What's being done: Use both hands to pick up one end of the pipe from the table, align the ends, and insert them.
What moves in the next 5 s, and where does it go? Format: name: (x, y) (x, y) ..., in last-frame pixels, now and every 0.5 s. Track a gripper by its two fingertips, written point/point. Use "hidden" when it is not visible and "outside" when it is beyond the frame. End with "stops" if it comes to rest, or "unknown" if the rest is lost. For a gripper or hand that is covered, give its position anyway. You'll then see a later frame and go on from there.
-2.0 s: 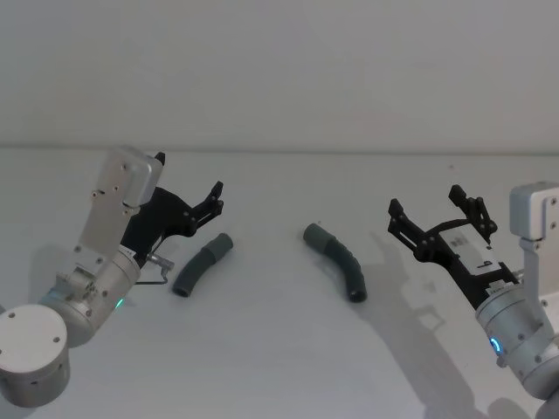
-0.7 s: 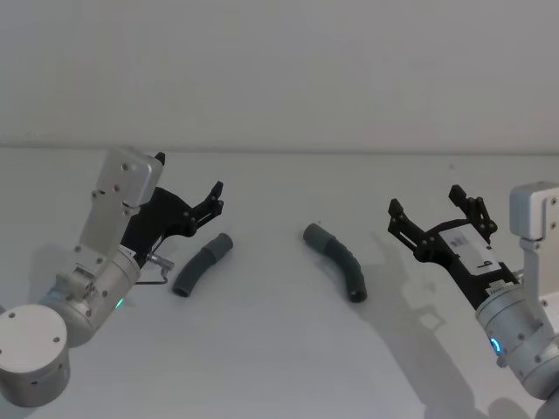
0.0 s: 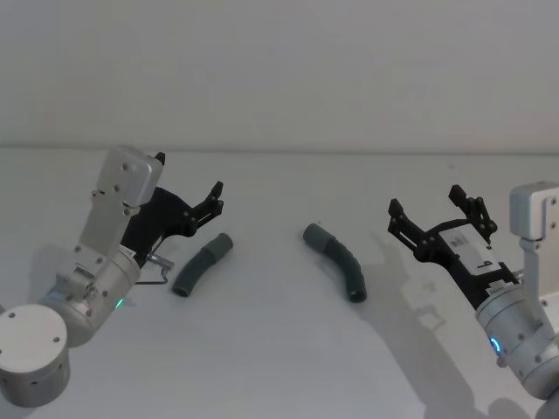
robot's left gripper: (163, 154)/(219, 184) (163, 154)/(219, 184) (173, 164)/(225, 195) (177, 191)/(224, 225) (171, 213)/(213, 250) (172, 219)/(211, 255) (174, 227)/(213, 262) (178, 234)/(217, 268) (181, 240)/(215, 268) (182, 243)/(213, 267) (184, 245)/(211, 266)

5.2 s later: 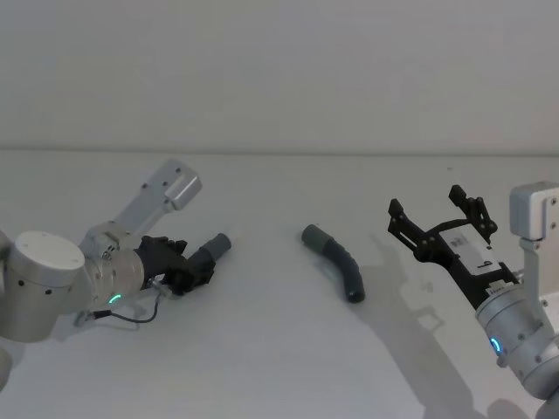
robot's right gripper: (394, 204)/(452, 189) (375, 208)/(430, 188) (358, 219)/(408, 198) (345, 234)/(392, 212) (332, 254)/(375, 228) (323, 265)/(365, 238) (317, 269)/(358, 243) (311, 274)/(352, 248) (307, 274)/(349, 250) (307, 274)/(348, 251) (315, 269)/(339, 256)

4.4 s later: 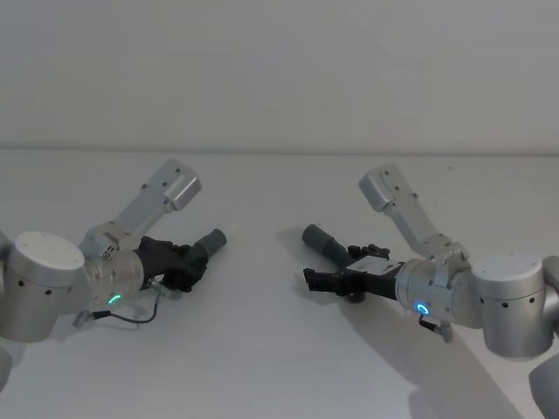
gray hose with white connector: (197, 254) (197, 254) (197, 254) (200, 253) (210, 238) (218, 215) (218, 210) (226, 216) (229, 227) (229, 238) (230, 248)
gray hose with wide socket: (338, 258) (332, 262) (328, 264) (329, 260) (332, 235) (340, 199) (352, 204) (358, 217) (361, 235) (364, 256) (367, 273)
robot's left gripper: (189, 251)/(202, 261) (189, 251)/(202, 261) (189, 251)/(202, 261) (191, 251)/(204, 261) (206, 233)/(219, 245) (213, 206)/(226, 219) (213, 201)/(224, 216) (223, 205)/(232, 222) (230, 220)/(236, 238) (227, 229)/(232, 247) (229, 238)/(233, 257)
robot's right gripper: (307, 274)/(349, 251) (313, 270)/(341, 255) (322, 266)/(334, 259) (322, 266)/(334, 259) (326, 238)/(338, 231) (333, 197)/(344, 188) (349, 205)/(358, 192) (357, 225)/(364, 210) (357, 235)/(364, 221) (363, 264)/(369, 248) (364, 279)/(369, 263)

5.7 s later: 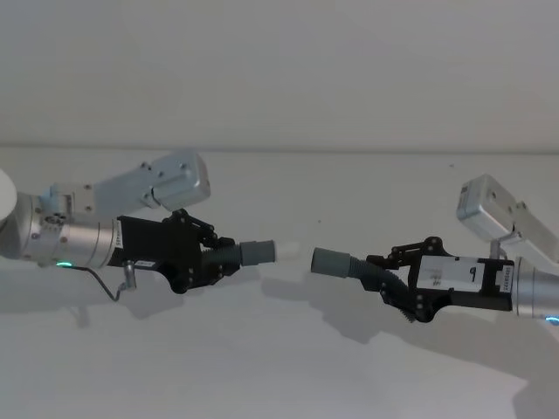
gray hose with white connector: (233, 256) (233, 254) (233, 253) (235, 253) (237, 254) (240, 255) (243, 256) (244, 258) (246, 260) (247, 262) (247, 265)
robot's left gripper: (234, 246)/(237, 265) (235, 245)/(238, 264) (233, 242)/(236, 262) (235, 242)/(238, 261) (238, 243)/(240, 262) (240, 245)/(243, 264) (243, 246)/(246, 265) (243, 250)/(246, 269) (245, 250)/(248, 269) (246, 252)/(249, 271) (246, 254)/(249, 274)
robot's right gripper: (364, 280)/(369, 264) (365, 281)/(370, 265) (364, 280)/(369, 264) (361, 277)/(366, 262) (360, 275)/(364, 259) (360, 273)/(364, 258) (360, 271)/(365, 256) (360, 269)/(365, 253) (359, 273)/(363, 257) stops

